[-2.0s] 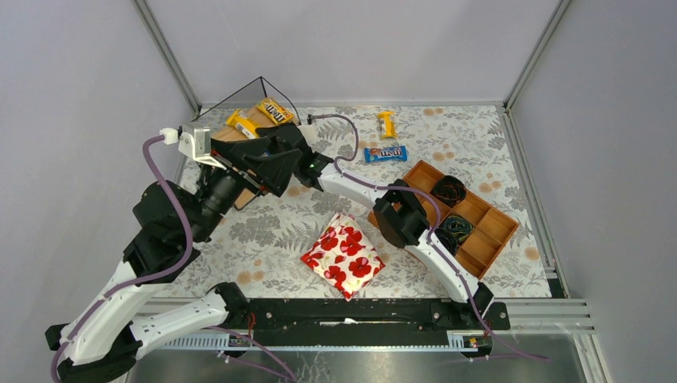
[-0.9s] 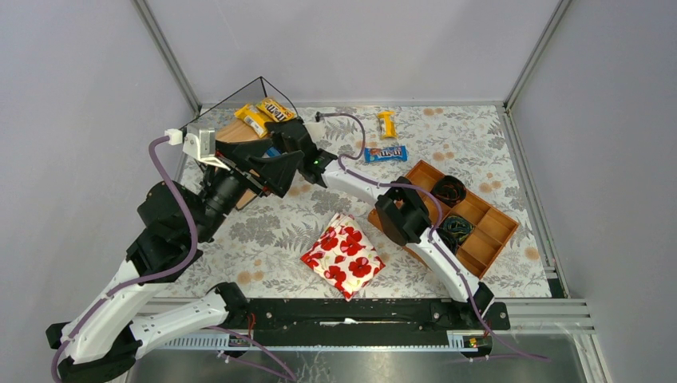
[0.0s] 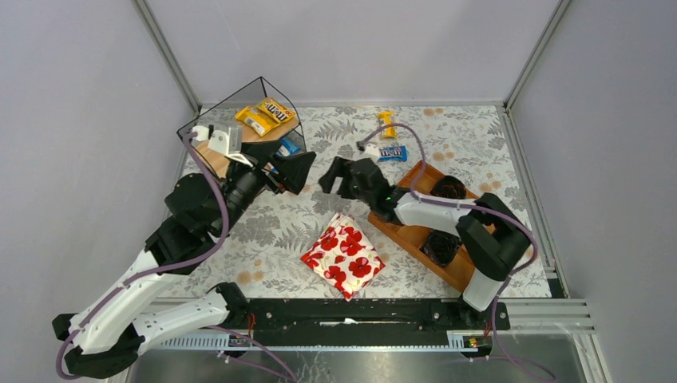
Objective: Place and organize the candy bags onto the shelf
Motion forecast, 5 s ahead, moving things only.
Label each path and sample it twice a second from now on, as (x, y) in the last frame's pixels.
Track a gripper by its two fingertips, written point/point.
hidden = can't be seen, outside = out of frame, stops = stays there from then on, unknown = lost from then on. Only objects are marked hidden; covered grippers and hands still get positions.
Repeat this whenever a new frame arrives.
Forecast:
yellow candy bag: (387, 125) (387, 125) (387, 125) (387, 125) (386, 124) (384, 121) (392, 130) (351, 157) (283, 162) (249, 142) (243, 136)
blue candy bag: (385, 154) (385, 154) (385, 154) (385, 153) (378, 146) stops
robot's left gripper: (283, 141)/(315, 151) (299, 146)/(333, 155) (298, 145)/(333, 154) (299, 145)/(333, 155) (301, 146)/(334, 155) (301, 145)/(334, 154) (300, 146)/(332, 155) (295, 145)/(326, 155) (270, 141)/(302, 149) (229, 136)/(262, 140) (227, 138)/(261, 141)
robot's right gripper: (321, 180)/(343, 184) (373, 140)/(397, 148) (385, 133)/(402, 150) (387, 129)/(400, 144) (388, 125)/(393, 137) (392, 130)/(393, 132) (403, 132)/(403, 132) (366, 154)/(366, 154) (291, 171)/(291, 171) (248, 127)/(248, 127) (246, 132)/(246, 132)

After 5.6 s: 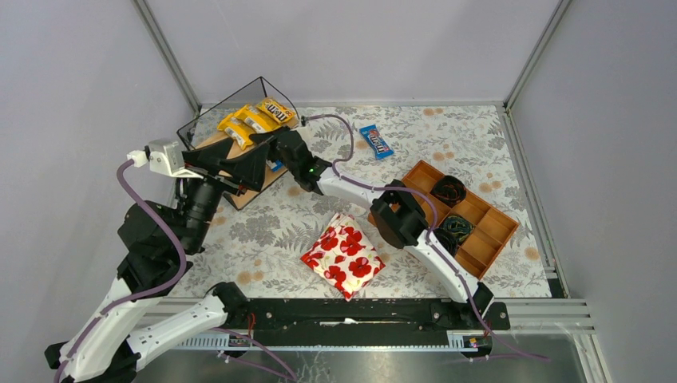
blue candy bag: (376, 142) (376, 142) (376, 142) (376, 142) (376, 142) (374, 141) (367, 136) (361, 141) (354, 156) (299, 167) (277, 155)
robot's left gripper: (235, 137)/(268, 141) (242, 137)/(275, 142) (260, 137)/(294, 142) (279, 140)/(313, 145) (279, 140)/(313, 146) (280, 140)/(313, 147) (281, 140)/(314, 147) (282, 141)/(316, 148) (283, 141)/(316, 148) (276, 140)/(309, 148) (265, 140)/(297, 148)
robot's right gripper: (251, 137)/(251, 137) (251, 138)/(259, 147) (304, 186)/(329, 187) (363, 154)/(389, 163) (378, 145)/(394, 164) (379, 135)/(389, 154) (377, 135)/(382, 147) (375, 142)/(375, 142) (367, 152)/(367, 152) (299, 171)/(299, 171) (275, 161)/(275, 161)

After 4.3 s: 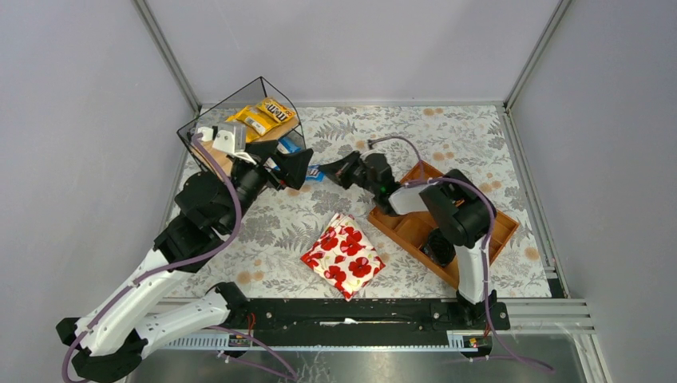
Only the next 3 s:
blue candy bag: (310, 173) (278, 156) stops
robot's left gripper: (278, 141)/(311, 148) (268, 140)/(300, 148) (265, 140)/(297, 148) (264, 140)/(296, 148) (264, 140)/(296, 148) (266, 141)/(298, 149) (273, 139)/(307, 146)
robot's right gripper: (319, 167)/(319, 167) (280, 164)/(280, 164) (268, 164)/(268, 164) (271, 164)/(271, 164) (268, 164)/(270, 167) (279, 182)/(294, 190) (350, 177)/(381, 173)

